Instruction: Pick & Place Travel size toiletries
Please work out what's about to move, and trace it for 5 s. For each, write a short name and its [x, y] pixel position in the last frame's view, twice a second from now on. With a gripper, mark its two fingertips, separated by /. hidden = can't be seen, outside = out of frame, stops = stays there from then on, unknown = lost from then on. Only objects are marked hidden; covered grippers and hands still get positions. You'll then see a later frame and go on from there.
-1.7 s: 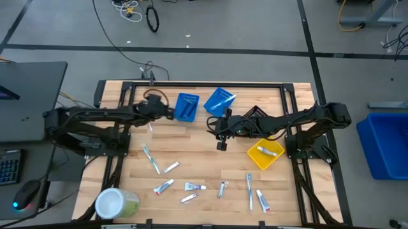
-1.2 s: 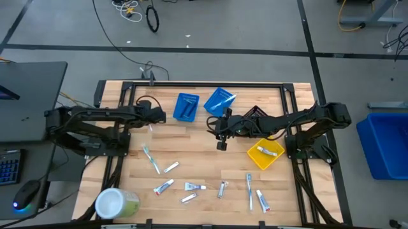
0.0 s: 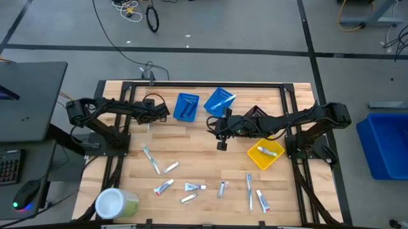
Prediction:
wrapped pink toothbrush: [147, 119] [165, 115] [182, 111] [198, 116] [200, 114] [200, 114] [201, 114] [201, 113] [207, 108] [220, 99] [224, 96]
robot's left gripper: [150, 114]/[151, 114] [154, 107]/[155, 108] [181, 112]/[182, 113] [197, 117]/[197, 118] [199, 115]/[199, 116] [199, 115]/[200, 117] [201, 114]/[202, 116] [201, 115]/[202, 116] [195, 110]/[198, 115] stops
robot's right gripper: [208, 130]/[209, 125] [208, 131]/[209, 125] [207, 127]/[209, 119] [201, 120]/[203, 114] [201, 117]/[203, 112] [201, 114]/[202, 111] [201, 113]/[201, 112] [201, 113]/[202, 112] [206, 109]/[206, 109] [221, 91]/[221, 91] [220, 96]/[221, 95]

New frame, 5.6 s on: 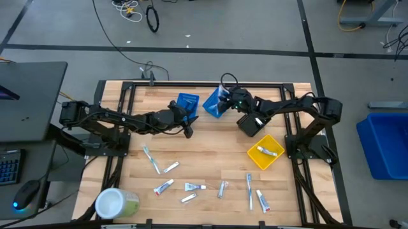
silver nail clipper: [171, 167] [171, 167] [171, 167] [171, 167] [171, 167] [172, 167] [172, 168] [173, 168] [183, 156] [199, 136] [205, 130]
robot's left gripper: [195, 111]/[198, 116] [195, 111]/[198, 116] [197, 119]/[199, 124] [193, 129]/[194, 134] [181, 155]/[182, 160] [172, 162]/[174, 168] [167, 165]/[169, 170] [171, 166]/[172, 170] [182, 153]/[182, 154] [203, 130]/[203, 131] [204, 127]/[204, 128]
robot's right gripper: [219, 97]/[224, 95] [227, 95]/[232, 92] [221, 111]/[223, 106] [217, 123]/[217, 118] [215, 111]/[218, 104] [217, 116]/[219, 110] [216, 118]/[219, 111] [216, 117]/[219, 111] [211, 124]/[212, 116] [208, 129]/[208, 119] [209, 131]/[208, 123]

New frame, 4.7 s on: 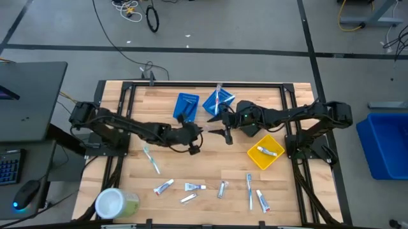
silver nail clipper: [203, 130] [206, 130] [208, 127] [210, 126] hidden hidden hidden [252, 126] stops
robot's left gripper: [202, 129]/[202, 130] [205, 129]/[205, 130] [206, 126]/[206, 127] [205, 124]/[206, 128] [204, 123]/[206, 128] [204, 123]/[206, 128] [204, 123]/[206, 128] [204, 123]/[206, 128] [204, 123]/[206, 128] [201, 126]/[203, 131] [194, 128]/[195, 133]
robot's right gripper: [209, 131]/[208, 122] [209, 130]/[208, 122] [209, 128]/[208, 124] [209, 128]/[209, 126] [229, 122]/[230, 120] [252, 120]/[254, 118] [250, 125]/[253, 123] [249, 113]/[254, 109] [222, 119]/[224, 114] [219, 128]/[220, 122] [229, 143]/[230, 138]

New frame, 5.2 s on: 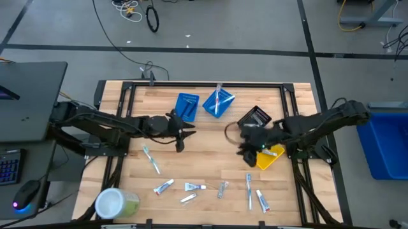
small toothpaste tube: [263, 202] [263, 202] [263, 202] [263, 202] [261, 200] hidden [261, 156] stops
robot's left gripper: [195, 127]/[196, 131] [195, 122]/[196, 126] [195, 123]/[197, 127] [195, 123]/[197, 127] [195, 123]/[197, 127] [195, 123]/[196, 127] [195, 123]/[196, 127] [196, 127]/[197, 131] [196, 146]/[196, 150] [191, 159]/[191, 164] [177, 157]/[177, 163]
robot's right gripper: [237, 154]/[239, 149] [260, 197]/[264, 193] [257, 200]/[263, 195] [258, 197]/[260, 195] [254, 174]/[257, 172] [266, 145]/[270, 144] [265, 146]/[272, 144] [240, 143]/[247, 137] [216, 156]/[217, 149] [212, 154]/[213, 147] [211, 152]/[212, 144]

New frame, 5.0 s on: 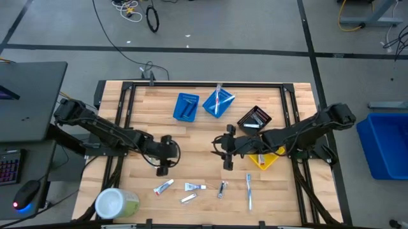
wrapped teal toothbrush: [151, 160] [151, 160] [165, 149] [179, 138] [193, 128] [195, 125] [196, 123] [207, 113] [223, 99] stops
robot's left gripper: [177, 157]/[177, 163] [152, 157]/[150, 164] [153, 158]/[152, 161] [187, 145]/[187, 147] [195, 126]/[195, 128] [197, 126]/[198, 127] [198, 123]/[199, 124] [195, 118]/[198, 122] stops
robot's right gripper: [211, 152]/[212, 144] [209, 153]/[210, 142] [208, 150]/[210, 140] [202, 145]/[204, 136] [201, 129]/[205, 123] [197, 125]/[201, 118] [197, 120]/[197, 119] [203, 112]/[204, 112] [222, 94]/[223, 94] [222, 95]/[225, 94] [226, 88]/[234, 84]

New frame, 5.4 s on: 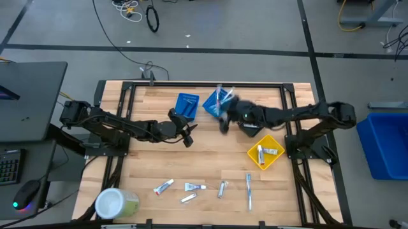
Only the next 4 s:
silver nail clipper: [222, 190] [222, 190] [222, 180] [222, 158] [222, 135] hidden hidden hidden hidden
robot's right gripper: [212, 115]/[217, 107] [218, 178]/[215, 168] [224, 192]/[219, 184] [220, 186]/[219, 183] [223, 139]/[223, 137] [248, 117]/[249, 116] [248, 125]/[249, 125] [246, 128]/[252, 124] [237, 136]/[241, 131]

